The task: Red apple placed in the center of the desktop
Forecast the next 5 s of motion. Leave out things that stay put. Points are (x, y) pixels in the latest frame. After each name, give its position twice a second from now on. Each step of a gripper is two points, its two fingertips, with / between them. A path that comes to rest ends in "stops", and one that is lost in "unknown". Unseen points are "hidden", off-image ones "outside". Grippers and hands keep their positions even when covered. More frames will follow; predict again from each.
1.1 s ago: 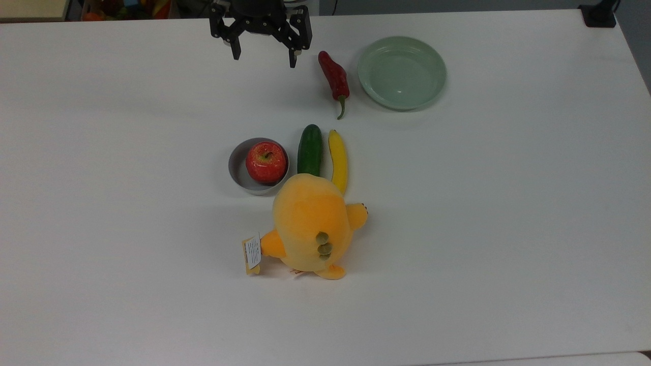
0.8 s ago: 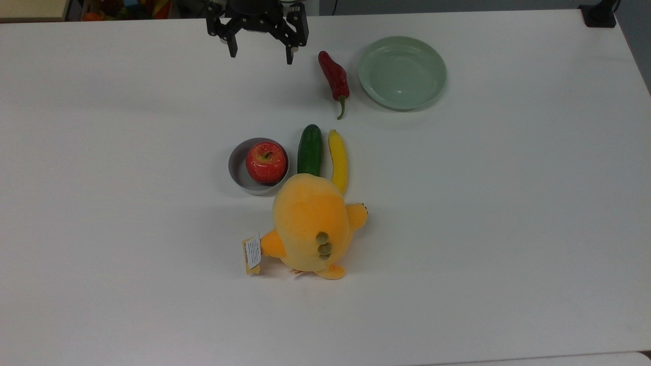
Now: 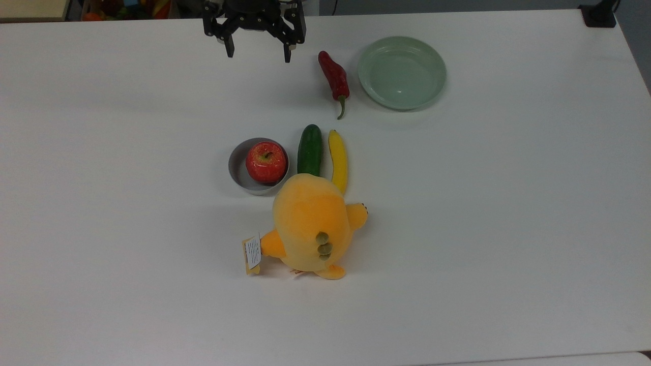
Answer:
red apple: (267, 163) (267, 163) (267, 163) (267, 163) (267, 163) (261, 164) (259, 162) (248, 115) (249, 98) (251, 99) (262, 104)
gripper: (233, 55)/(285, 59) (233, 90)/(284, 94) (236, 124)/(284, 127) (238, 145)/(284, 148) (240, 151)/(285, 153) (242, 155)/(279, 156) (243, 155)/(276, 156) (230, 109)/(265, 109) (230, 90)/(263, 87) (234, 95)/(265, 91) (247, 100)/(277, 96)

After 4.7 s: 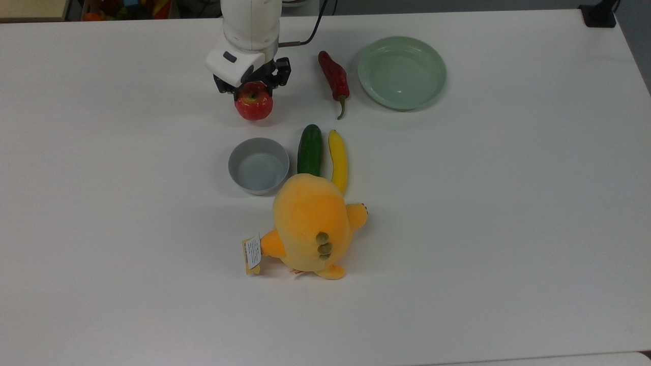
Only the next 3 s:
red apple: (253, 101) (267, 106) (270, 114) stops
gripper: (237, 96)/(268, 93) (251, 102)/(281, 98) (254, 114)/(284, 109) (250, 114)/(289, 108) (230, 100)/(277, 97) (211, 63)/(261, 74) (221, 68)/(274, 74)

